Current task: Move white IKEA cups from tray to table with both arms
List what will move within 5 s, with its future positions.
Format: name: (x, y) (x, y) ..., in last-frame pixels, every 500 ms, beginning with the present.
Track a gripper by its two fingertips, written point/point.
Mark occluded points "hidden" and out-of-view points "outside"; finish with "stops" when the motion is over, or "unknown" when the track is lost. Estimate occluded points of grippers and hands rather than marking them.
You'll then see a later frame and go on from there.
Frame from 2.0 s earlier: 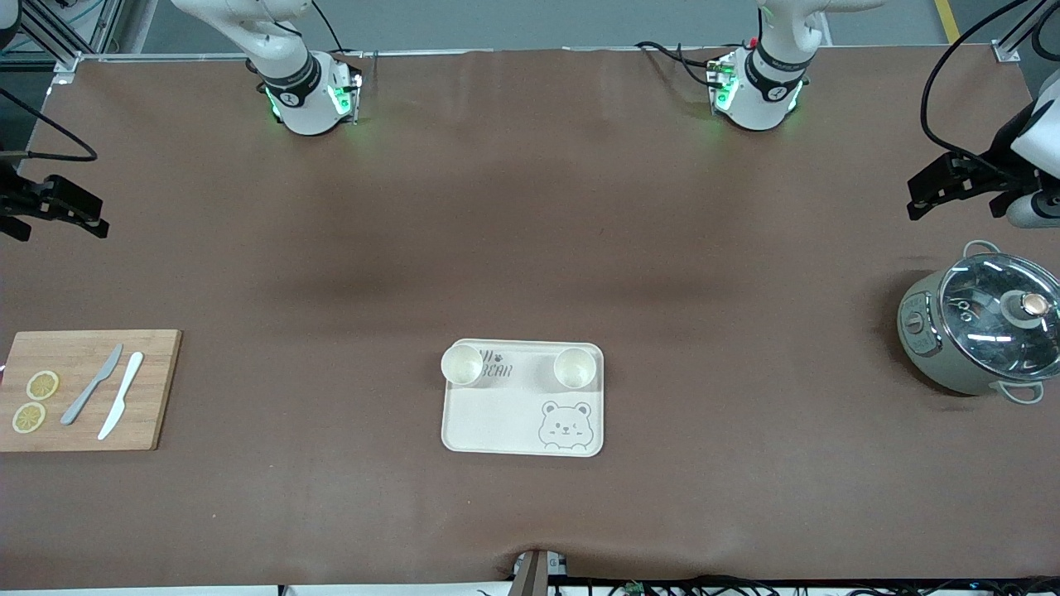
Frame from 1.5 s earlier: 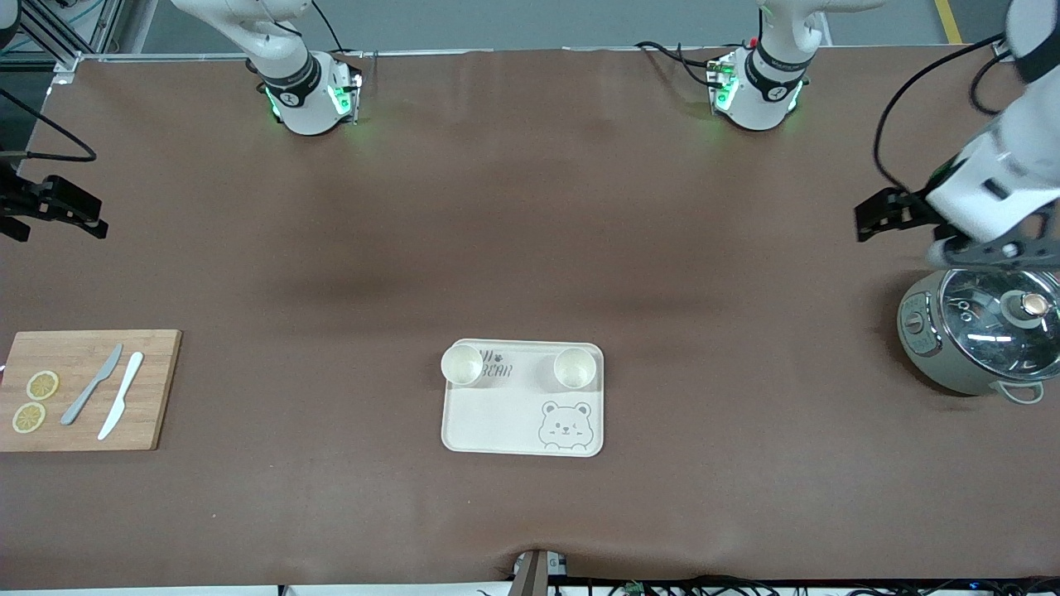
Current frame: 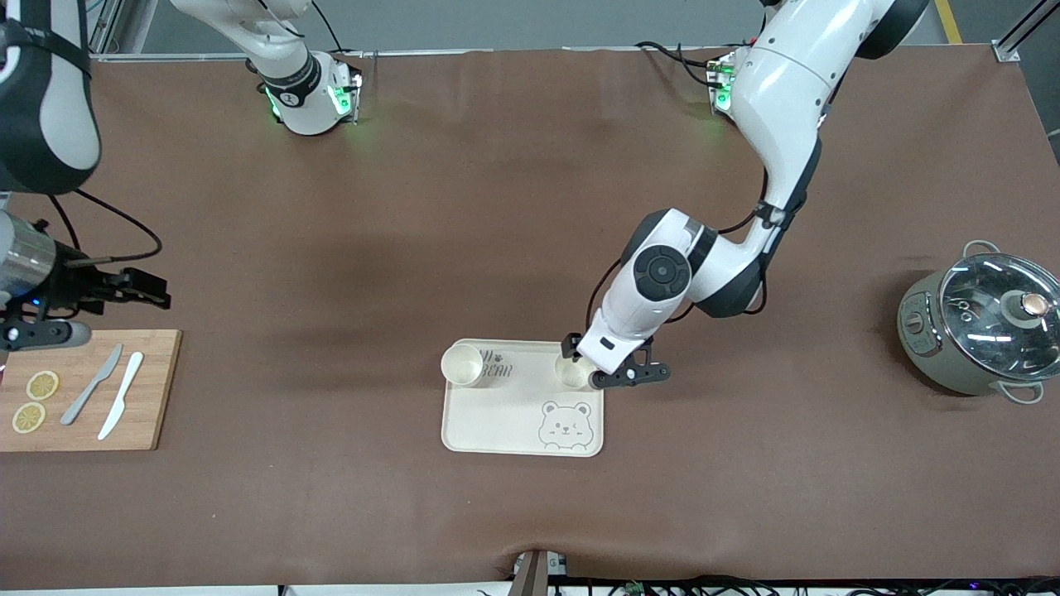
white cup: (462, 366) (462, 366) (462, 366) (462, 366) (462, 366) (462, 366) (458, 367) (416, 366) (327, 351) (246, 322) (223, 304)
white cup: (575, 368) (575, 363) (577, 357) (610, 368) (675, 360) (731, 345) (754, 329) (754, 320) (755, 322) (773, 325) (775, 334)
robot's left gripper: (573, 358)/(618, 353) (576, 358)/(596, 355) (583, 361)/(586, 361) (623, 368)/(626, 367) (698, 360)/(701, 359) (760, 341)/(762, 340) (765, 324)/(767, 323) (767, 317)/(769, 316) (758, 316)/(760, 315) (792, 319)/(794, 318) (786, 335)/(787, 334)
robot's right gripper: (103, 308)/(165, 302) (201, 354)/(253, 355) (280, 355)/(328, 365) (359, 353)/(404, 367) (409, 351)/(451, 368) (442, 349)/(464, 359) (448, 361)/(449, 361) (410, 358)/(411, 359) (293, 348)/(294, 348) (218, 309)/(220, 309) (208, 301)/(209, 301)

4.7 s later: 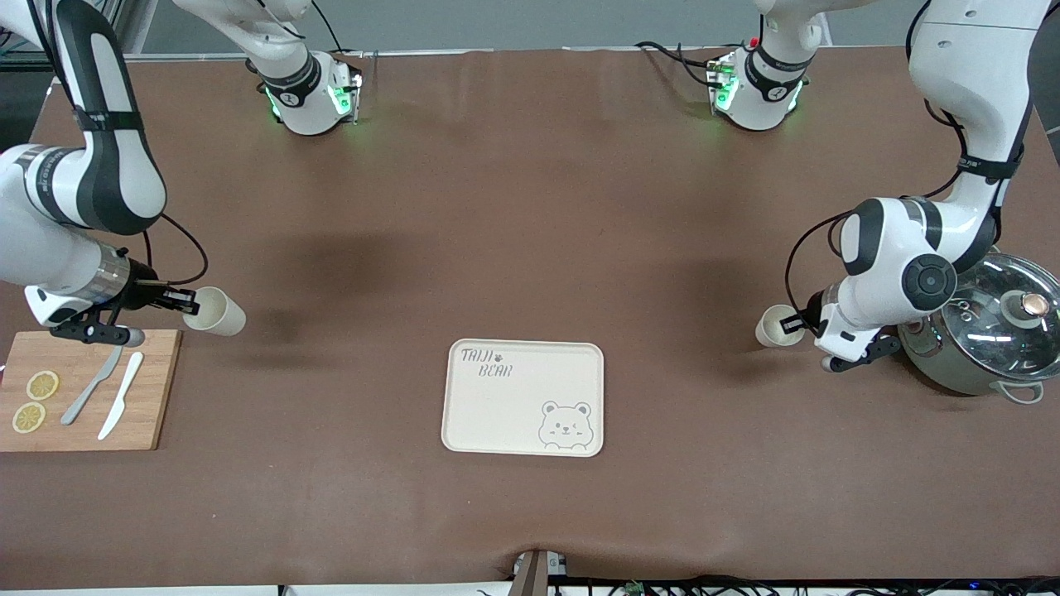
white cup: (215, 311) (228, 300) (235, 300) stops
robot's left gripper: (789, 325)/(791, 324) (781, 338)/(785, 337) (781, 351)/(812, 339) (805, 353)/(851, 338) (845, 333)/(901, 323) (937, 291)/(1007, 287) (958, 231)/(1035, 227) (913, 189)/(989, 188) (903, 152)/(976, 148) stops
robot's right gripper: (194, 310)/(196, 310) (208, 298)/(209, 298) (216, 299)/(217, 299) (217, 300)/(227, 300) (183, 307)/(222, 308) (105, 325)/(158, 320) (34, 280)/(100, 274) (75, 217)/(141, 218) (67, 221)/(134, 221) stops

